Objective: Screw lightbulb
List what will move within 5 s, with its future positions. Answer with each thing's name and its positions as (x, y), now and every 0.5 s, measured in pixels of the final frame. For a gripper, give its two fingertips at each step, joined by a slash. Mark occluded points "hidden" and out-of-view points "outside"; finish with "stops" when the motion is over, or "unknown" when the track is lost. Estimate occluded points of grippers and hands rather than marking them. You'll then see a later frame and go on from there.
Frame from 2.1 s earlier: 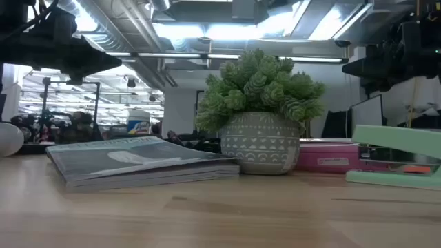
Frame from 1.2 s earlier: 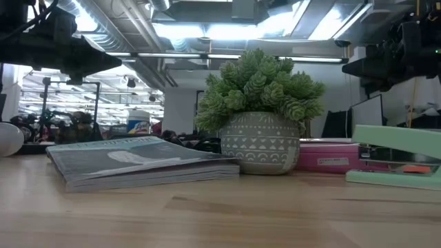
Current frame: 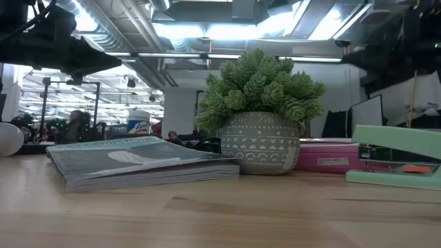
succulent in patterned grey pot: (260, 112) (260, 112) (260, 112) (260, 112) (260, 112) (260, 112) (257, 111) (252, 110) (242, 105) (227, 90) (221, 80)
robot's right gripper: (342, 56)/(342, 57) (347, 27)/(347, 29) (331, 20)/(328, 27) (288, 24)/(286, 30) (251, 68)/(251, 65) (272, 48)/(262, 53) (270, 81)/(256, 84) (258, 93)/(251, 94) (247, 84)/(247, 84) (229, 54)/(229, 54) (224, 54)/(224, 54)

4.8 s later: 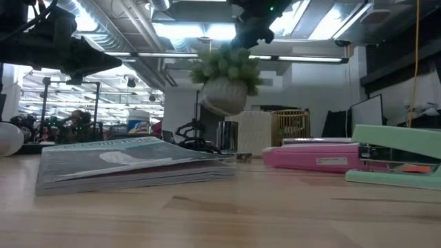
succulent in patterned grey pot: (225, 79) (214, 81) (202, 127) stops
white light bulb: (6, 139) (6, 139) (6, 139) (6, 139) (6, 139) (6, 139) (6, 139) (6, 139) (6, 139) (8, 140) (41, 142)
robot's left gripper: (122, 64)/(122, 64) (122, 64)/(122, 64) (122, 64)/(122, 64) (122, 63)/(122, 63) (114, 18)/(114, 18) (97, 49)/(97, 49) (14, 89)/(14, 89) outside outside outside (14, 154)/(14, 154)
robot's right gripper: (226, 57)/(226, 57) (216, 61)/(216, 61) (208, 105)/(208, 105) (206, 108)/(207, 106) (201, 93)/(204, 88) (206, 93)/(207, 88) (216, 107)/(215, 102) (217, 107)/(216, 103) (228, 115)/(226, 112) stops

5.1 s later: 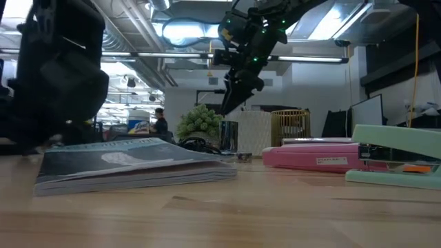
white light bulb: (50, 143) (93, 143) (73, 142) (37, 142) (14, 142) (8, 142) (26, 141) (56, 142) (71, 143) (68, 143) (74, 143)
robot's left gripper: (35, 152)/(35, 152) (74, 130)/(75, 130) (81, 112)/(82, 112) (42, 131)/(60, 132) (10, 131)/(41, 135) outside/(27, 134) (41, 127)/(67, 127) (36, 133)/(64, 133) (55, 153)/(79, 149) (58, 153)/(80, 150) (72, 151)/(86, 149)
robot's right gripper: (225, 113)/(223, 111) (223, 104)/(221, 102) (233, 65)/(232, 63) (246, 48)/(245, 47) (250, 52)/(248, 50) (252, 54)/(250, 52) (252, 54)/(250, 52) (252, 54)/(250, 52) (254, 57)/(253, 56) (254, 58)/(253, 56) (266, 43)/(266, 40)

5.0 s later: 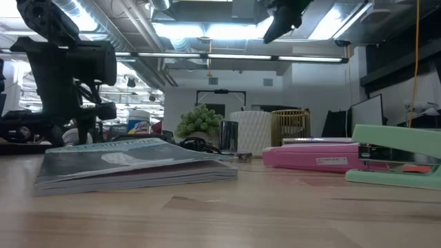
white light bulb: (74, 143) (106, 133) (161, 83) (199, 83) (230, 85) (230, 92) (230, 99) (231, 105) stops
robot's left gripper: (72, 151)/(86, 149) (106, 140)/(118, 135) (164, 93)/(171, 84) (198, 90)/(204, 81) (234, 100)/(240, 93) (232, 113)/(239, 109) (231, 118)/(238, 116) (230, 123)/(237, 121) (228, 123)/(237, 122) (229, 115)/(238, 113) (228, 118)/(237, 116)
robot's right gripper: (266, 43)/(266, 40) (283, 22)/(284, 22) (280, 36)/(275, 42) (266, 60)/(260, 66) (251, 77)/(248, 81) (242, 85)/(239, 91) (243, 87)/(239, 92) (235, 67)/(232, 72) (225, 81)/(225, 84) stops

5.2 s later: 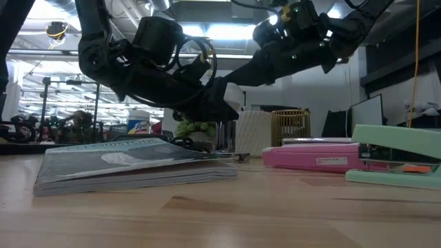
robot's left gripper: (227, 119)/(236, 118) (227, 119)/(236, 118) (225, 121)/(234, 119) (224, 123)/(233, 122) (222, 127)/(231, 125) (224, 124)/(233, 123) (225, 122)/(240, 123) (209, 105)/(221, 105) (210, 92)/(220, 89) (215, 88)/(218, 87) (210, 62)/(210, 62)
robot's right gripper: (225, 81)/(224, 84) (219, 87)/(219, 88) (216, 91)/(216, 92) stops

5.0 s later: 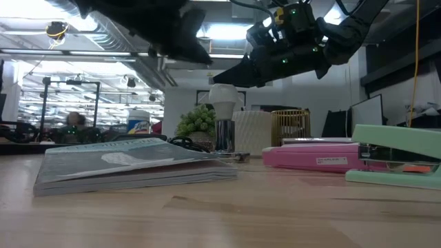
robot's left gripper: (210, 62)/(210, 62) (214, 77)/(214, 77) (219, 78)/(219, 78) (220, 85)/(220, 85) (222, 86)/(222, 86) (221, 87)/(221, 87) (221, 87)/(221, 87) (222, 87)/(222, 87) (221, 87)/(221, 87) (226, 72)/(226, 72) (223, 81)/(223, 81)
robot's right gripper: (216, 91)/(216, 93) (216, 91)/(216, 92) (216, 90)/(216, 92) (216, 89)/(216, 91) (224, 75)/(224, 77) (232, 65)/(231, 68) (243, 78)/(243, 79) (232, 79)/(232, 79) (232, 85)/(232, 85) stops

